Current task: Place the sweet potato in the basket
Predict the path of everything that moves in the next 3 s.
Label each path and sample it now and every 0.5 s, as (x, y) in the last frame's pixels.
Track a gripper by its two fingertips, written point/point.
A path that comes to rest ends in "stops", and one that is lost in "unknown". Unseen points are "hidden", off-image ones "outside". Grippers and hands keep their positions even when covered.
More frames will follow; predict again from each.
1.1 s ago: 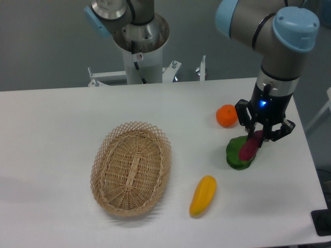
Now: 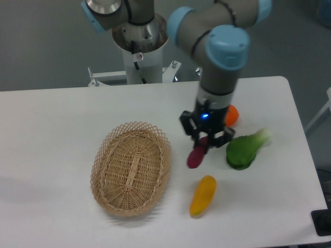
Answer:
purple sweet potato: (198, 153) (157, 164) (131, 167) (126, 165) (126, 169) stops
gripper: (206, 148)/(199, 145) (163, 160)/(156, 158) (138, 165)/(132, 163) (131, 163)/(126, 160) (136, 167)/(118, 158) (152, 169)/(126, 160) (209, 170)/(178, 162)

